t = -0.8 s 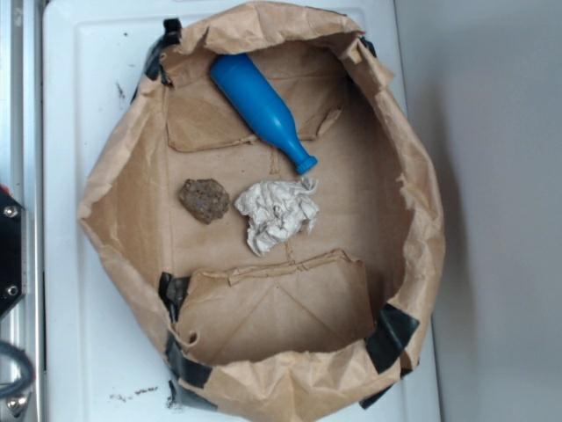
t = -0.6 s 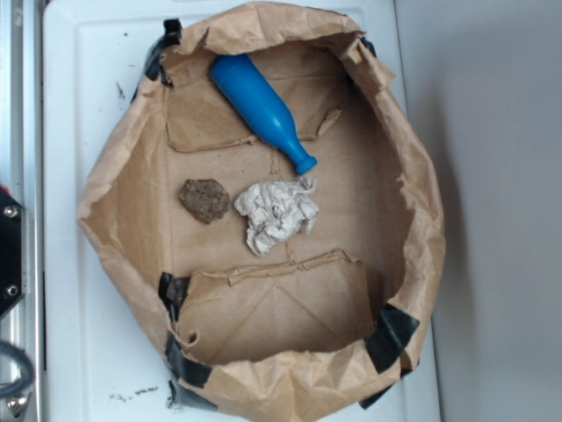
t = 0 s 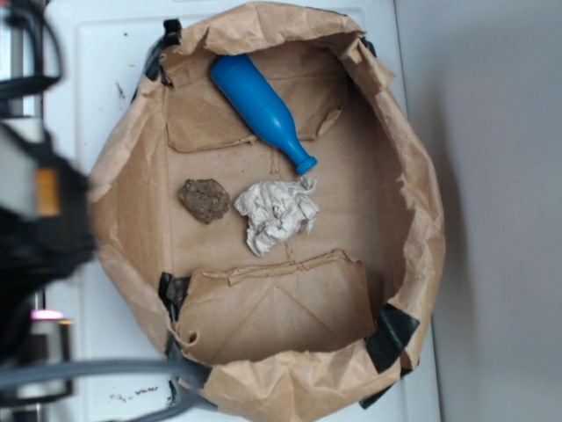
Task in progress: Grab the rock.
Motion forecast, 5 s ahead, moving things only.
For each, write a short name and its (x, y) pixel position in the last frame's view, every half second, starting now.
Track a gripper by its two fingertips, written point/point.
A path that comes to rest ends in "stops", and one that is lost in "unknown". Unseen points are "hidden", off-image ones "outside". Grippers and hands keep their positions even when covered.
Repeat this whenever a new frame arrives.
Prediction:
crumpled white paper: (276, 214) (276, 214) (276, 214) (277, 213) (286, 207) (284, 206) stops
robot's right gripper: (61, 202)/(62, 347) (207, 188)/(191, 292) (254, 158)/(240, 245) (255, 158)/(241, 245) (322, 130)/(311, 205) (331, 124)/(317, 197) (292, 118)/(270, 196) (230, 144)/(202, 217) (232, 143)/(203, 217) (225, 156)/(197, 229) (226, 188)/(197, 256)

